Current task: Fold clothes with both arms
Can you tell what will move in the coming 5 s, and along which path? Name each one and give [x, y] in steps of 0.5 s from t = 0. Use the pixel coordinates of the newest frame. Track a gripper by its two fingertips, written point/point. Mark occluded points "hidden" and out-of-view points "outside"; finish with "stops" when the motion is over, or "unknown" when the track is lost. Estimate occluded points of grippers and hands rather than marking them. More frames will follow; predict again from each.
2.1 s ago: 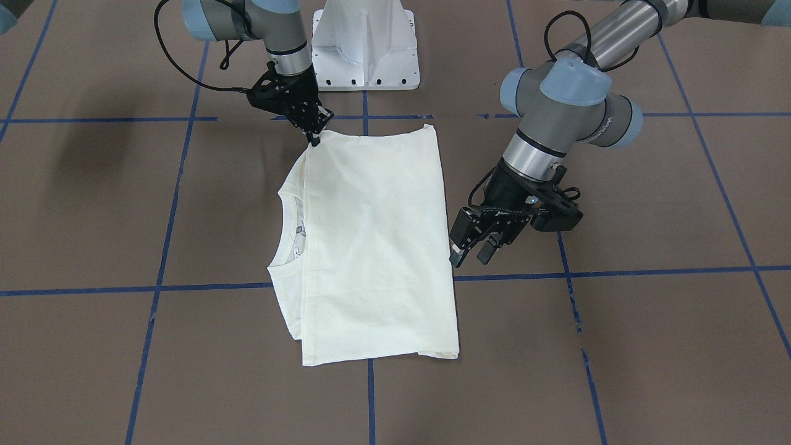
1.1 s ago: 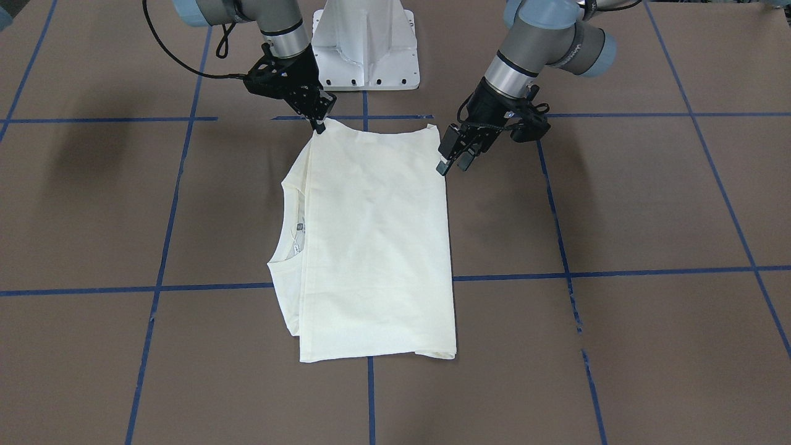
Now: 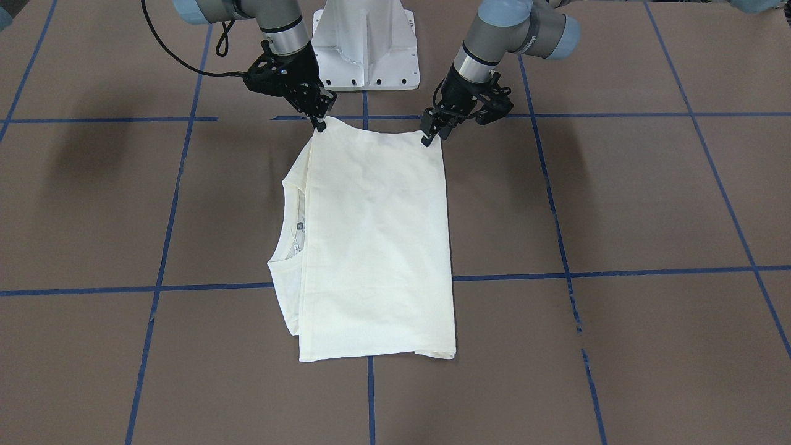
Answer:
white T-shirt: [370, 245] [370, 244] [370, 244] [370, 244] [365, 213] [364, 209] [364, 222] [364, 233] [363, 235] stops
robot's left gripper: [440, 140]/[424, 146] [441, 135]/[424, 142] [439, 134]/[425, 140] [429, 133]/[428, 134] [421, 104]/[420, 105] [418, 74]/[418, 74] [425, 152]/[424, 152] [439, 216]/[438, 217] [435, 242]/[433, 243] [449, 228]/[436, 229] [468, 231]/[468, 231]
robot's right gripper: [322, 131]/[321, 131] [323, 130]/[322, 130] [323, 130]/[322, 130] [324, 129]/[323, 129] [313, 116]/[312, 116] [297, 94]/[295, 94] [296, 166]/[295, 166] [301, 214]/[300, 213] [302, 239]/[301, 239] [299, 244]/[298, 243] [295, 248]/[294, 247]

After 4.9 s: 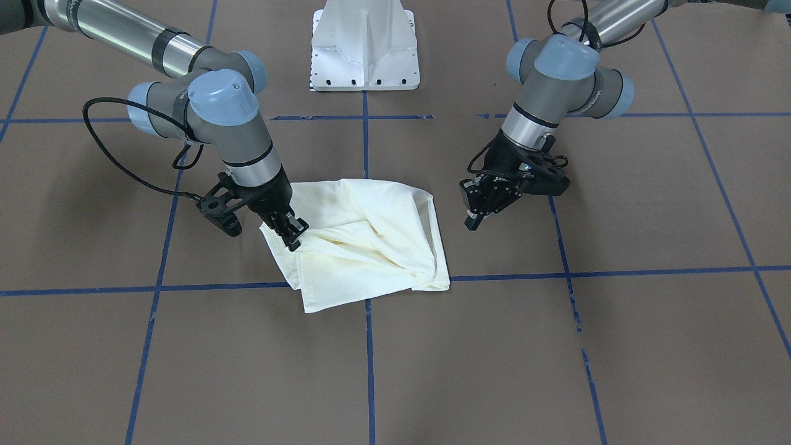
robot's left gripper: [468, 229]/[468, 229] [451, 232]/[451, 232] [424, 216]/[424, 216] [402, 192]/[402, 192] [391, 157]/[391, 157] [401, 135]/[401, 135] [405, 126]/[405, 126] stops
robot's right gripper: [295, 248]/[294, 247] [296, 250]/[295, 249] [299, 258]/[297, 257] [298, 263]/[297, 262] [298, 263]/[296, 263] [299, 275]/[290, 268] [311, 262]/[292, 248] [309, 226]/[308, 226] [315, 241]/[315, 241] [321, 281]/[321, 281] [320, 279]/[320, 279]

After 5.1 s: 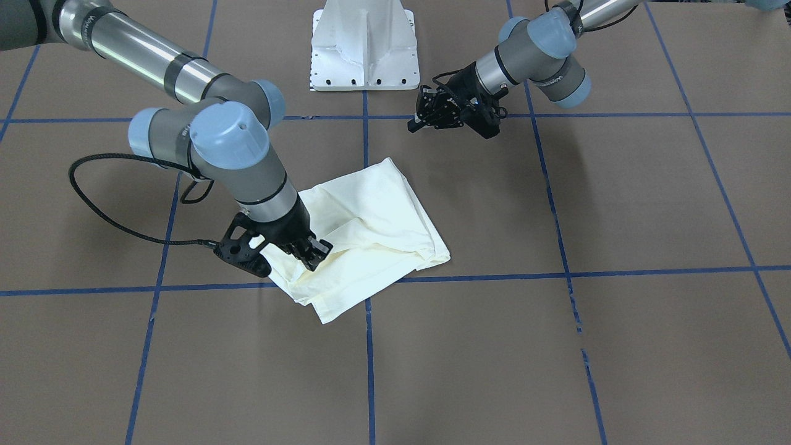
robot's left gripper: [408, 130]/[408, 130] [409, 133]/[409, 133] [409, 133]/[409, 132] [409, 132]/[409, 132] [411, 134]/[411, 134] [414, 141]/[414, 141] [430, 178]/[430, 177] [415, 190]/[415, 190] [387, 184]/[386, 184] [389, 185]/[389, 185] [405, 179]/[404, 179]
robot's right gripper: [315, 268]/[315, 268] [308, 223]/[308, 223] [307, 239]/[307, 239] [308, 254]/[308, 254] [320, 282]/[320, 282] [304, 324]/[304, 324] [266, 331]/[266, 331] [221, 300]/[221, 300] [203, 286]/[203, 286] [205, 284]/[205, 284] [209, 282]/[209, 282]

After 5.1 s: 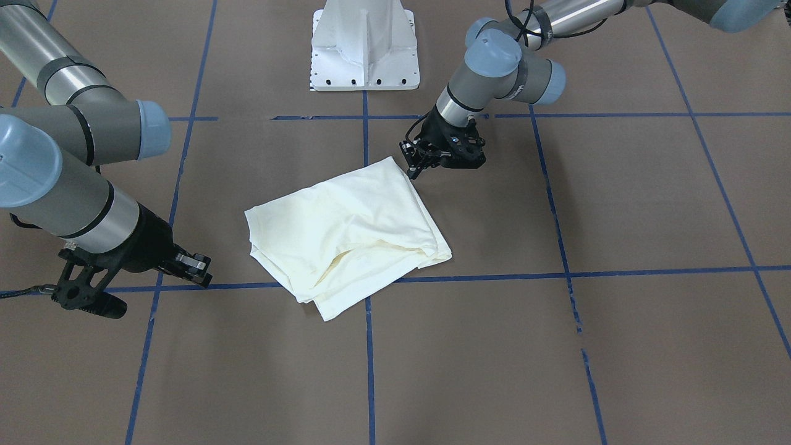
robot's left gripper: [410, 178]/[409, 178] [469, 185]/[469, 185] [617, 191]/[616, 191] outside outside outside/[781, 113] outside/[777, 110] outside/[778, 112] outside/[780, 112] stops
robot's right gripper: [207, 281]/[207, 281] [147, 263]/[147, 263] [11, 241]/[11, 241] outside outside outside outside outside stops

